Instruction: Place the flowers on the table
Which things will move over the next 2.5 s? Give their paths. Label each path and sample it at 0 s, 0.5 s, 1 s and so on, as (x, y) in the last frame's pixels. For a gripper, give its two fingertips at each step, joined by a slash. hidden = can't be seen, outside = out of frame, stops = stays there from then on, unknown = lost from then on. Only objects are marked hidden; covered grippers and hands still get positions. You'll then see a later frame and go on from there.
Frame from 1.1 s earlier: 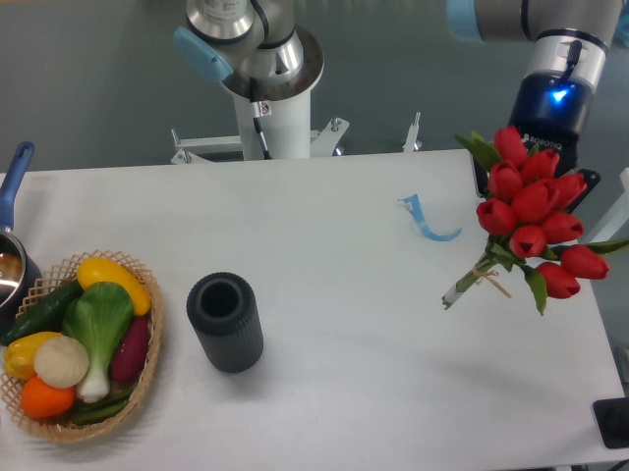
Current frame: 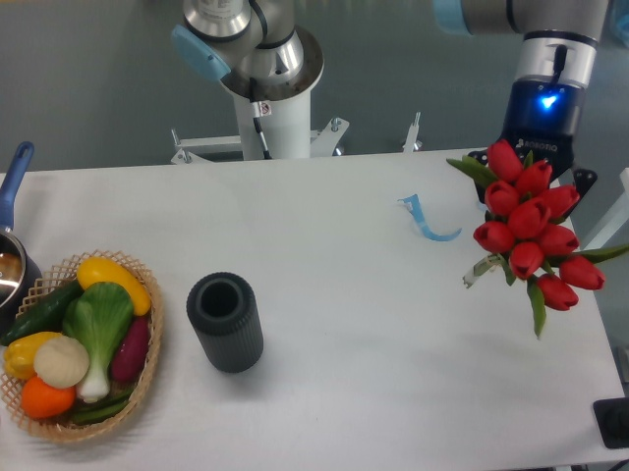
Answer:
red tulip bouquet: (529, 234) (479, 250) (443, 283) (415, 324) (402, 344) (392, 351)
gripper: (529, 252)/(497, 246) (503, 245)/(476, 241) (440, 268)/(420, 260) (431, 317)/(414, 306) (431, 333)/(401, 314) (461, 331)/(410, 303)

